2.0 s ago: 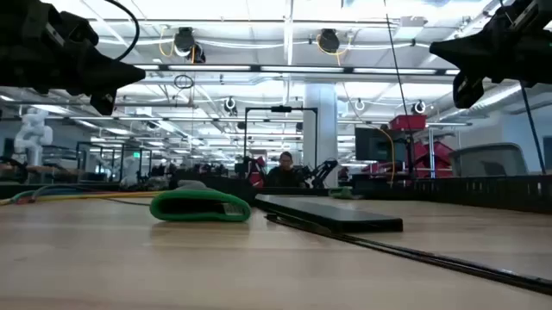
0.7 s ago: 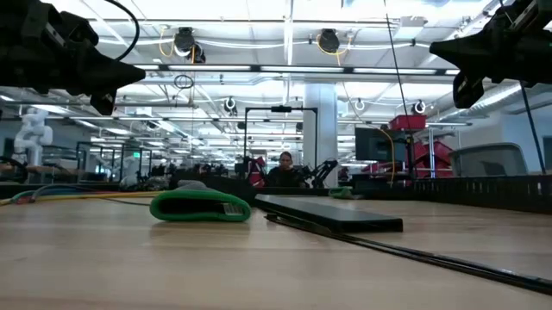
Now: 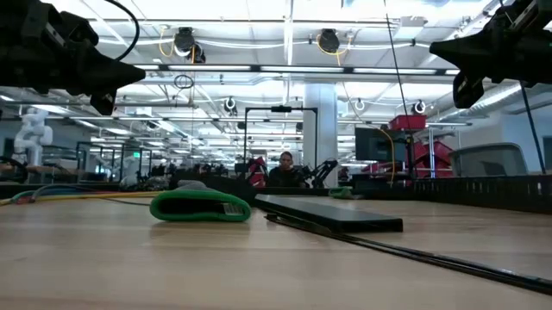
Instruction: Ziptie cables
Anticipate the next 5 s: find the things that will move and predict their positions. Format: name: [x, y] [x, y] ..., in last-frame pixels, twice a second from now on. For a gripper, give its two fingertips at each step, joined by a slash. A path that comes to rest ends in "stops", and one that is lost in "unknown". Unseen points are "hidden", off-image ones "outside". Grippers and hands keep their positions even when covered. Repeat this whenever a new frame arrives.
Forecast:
robot's right gripper: [428, 51]/[428, 51] [428, 51]/[428, 51] [428, 51]/[428, 51] [428, 51]/[428, 51] [428, 51]/[428, 51] [428, 51]/[428, 51] [428, 51]/[428, 51] [428, 49]/[428, 49] outside outside outside

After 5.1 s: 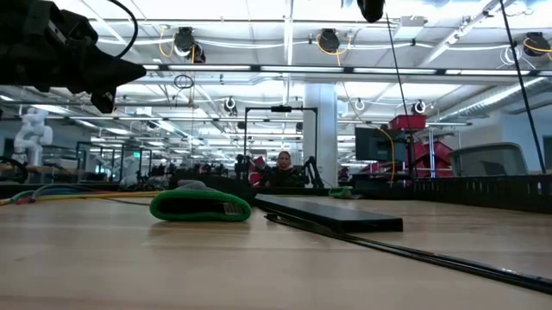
flat black bar: [328, 213] [328, 213] [328, 213] [328, 213] [328, 213] [330, 213] [332, 213] [332, 214] [332, 214] [339, 213] [365, 207]
black zip tie: [409, 252] [409, 252] [409, 252] [409, 252] [409, 252] [433, 242] [457, 232] [453, 226] [453, 226] [459, 225] [487, 217]
black zip tie: [405, 256] [405, 256] [405, 256] [405, 256] [405, 256] [433, 249] [460, 242] [461, 237] [461, 237] [467, 234] [495, 219]
robot's left gripper: [145, 73]/[145, 73] outside outside outside outside outside outside [200, 6]/[200, 6] [199, 12]/[199, 11] [198, 14]/[198, 14] [199, 18]/[199, 18]
robot's right gripper: outside outside [389, 43]/[389, 44] [336, 141]/[336, 141] [395, 244]/[395, 244] [504, 300]/[504, 300] [439, 224]/[439, 224] [390, 132]/[390, 132] [271, 157]/[271, 157] [304, 219]/[304, 219] [343, 211]/[343, 211]

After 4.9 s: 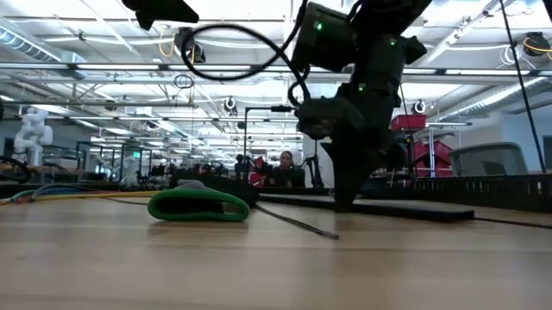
work glove with green cuff: [204, 200] [204, 200] [204, 200] [204, 200] [213, 199] [262, 194] stops
black zip tie: [483, 219] [505, 209] stops
black zip tie: [492, 220] [509, 211] stops
black zip tie: [294, 221] [294, 221] [294, 221] [294, 221] [300, 218] [328, 204] stops
robot's left gripper: [199, 18]/[199, 18] [198, 21]/[198, 21] [199, 20]/[199, 20] outside outside outside outside outside outside [194, 31]/[194, 31] [194, 33]/[194, 33]
robot's right gripper: [342, 214]/[342, 214] [324, 171]/[324, 171] [277, 112]/[277, 112] [243, 148]/[243, 148] [200, 185]/[200, 185] [250, 178]/[250, 178] [263, 121]/[263, 121] [381, 141]/[382, 141] [437, 164]/[450, 165] [403, 158]/[415, 162] [456, 180]/[473, 178]

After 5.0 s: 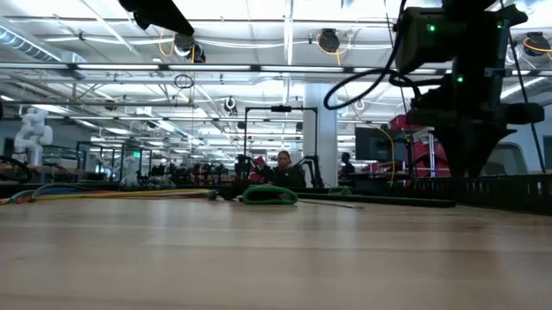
black zip tie: [505, 209] [505, 209] [505, 209] [481, 209] [405, 209] [405, 209] [405, 209] [405, 209] [422, 194] [462, 157] [398, 57]
black zip tie: [509, 211] [509, 211] [509, 211] [483, 211] [397, 215] stops
robot's left gripper: [194, 33]/[194, 33] [193, 33]/[193, 33] [193, 31]/[193, 31] [193, 31]/[193, 31] [190, 24]/[190, 24] [189, 23]/[189, 23] [190, 25]/[190, 25] [190, 25]/[190, 25] [191, 27]/[191, 27] [205, 4]/[205, 4] [211, 2]/[211, 2]
robot's right gripper: [456, 180]/[473, 178] [481, 209]/[500, 207] [483, 217]/[499, 216] [459, 210]/[459, 210] [405, 140]/[405, 140] [525, 161]/[522, 165] [549, 197]/[538, 195] outside/[541, 226] outside [531, 179]/[531, 179] [407, 52]/[407, 52]

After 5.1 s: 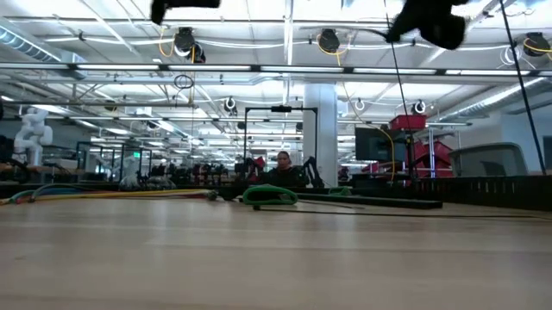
black zip tie: [379, 34] [317, 8] hidden hidden [256, 2] [253, 2] [252, 3] [250, 7] [247, 24] [242, 52] [247, 58]
robot's left gripper: [222, 3]/[222, 3] [228, 40]/[228, 34] outside outside outside outside outside outside outside [236, 38]/[236, 38] [249, 54]/[249, 54]
robot's right gripper: [385, 40]/[385, 40] [330, 23]/[330, 23] [278, 8]/[278, 8] [269, 5]/[269, 5] [261, 12]/[261, 12] [261, 17]/[261, 17] [261, 18]/[261, 18] [261, 17]/[261, 17] [286, 10]/[289, 32] [317, 14]/[318, 27] [310, 26]/[312, 23]

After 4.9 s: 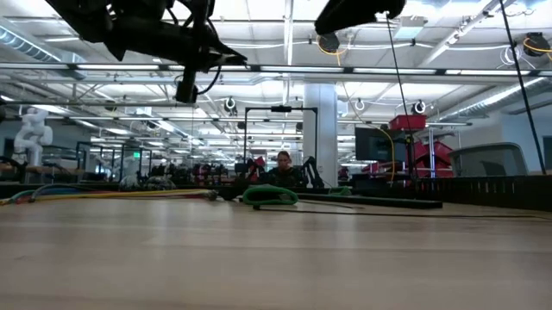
black zip tie: [244, 65] [264, 9] [266, 4] [264, 3] hidden [267, 19] [254, 19] [252, 11] [247, 6] stops
robot's left gripper: [247, 58]/[247, 58] [270, 3]/[270, 3] outside outside outside outside outside outside outside outside outside
robot's right gripper: [316, 31]/[316, 27] [299, 10]/[301, 14] [304, 14]/[306, 21] [306, 17]/[309, 25] [306, 17]/[310, 25] [310, 22]/[314, 31] [309, 22]/[315, 33] [296, 25]/[307, 41] [278, 16]/[285, 34] [261, 30]/[259, 48] [246, 11]/[244, 30]

